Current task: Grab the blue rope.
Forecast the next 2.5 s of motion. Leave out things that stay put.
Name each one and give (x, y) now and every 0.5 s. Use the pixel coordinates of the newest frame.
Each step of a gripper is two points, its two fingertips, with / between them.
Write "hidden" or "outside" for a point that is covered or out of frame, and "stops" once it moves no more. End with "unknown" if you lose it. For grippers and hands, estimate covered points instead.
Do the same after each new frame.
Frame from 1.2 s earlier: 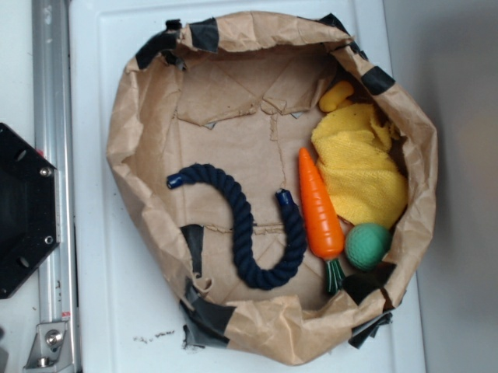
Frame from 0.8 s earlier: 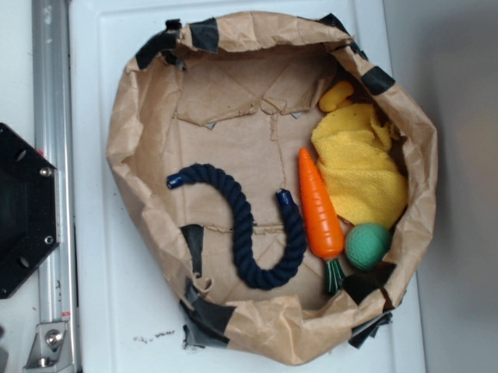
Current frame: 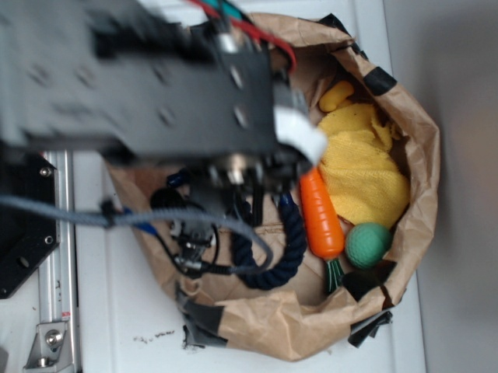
black robot gripper: (241, 128)/(285, 159) (249, 160)/(293, 193) (257, 191)/(302, 227) (263, 202)/(307, 239) (266, 200)/(310, 235) (266, 177)/(310, 208)

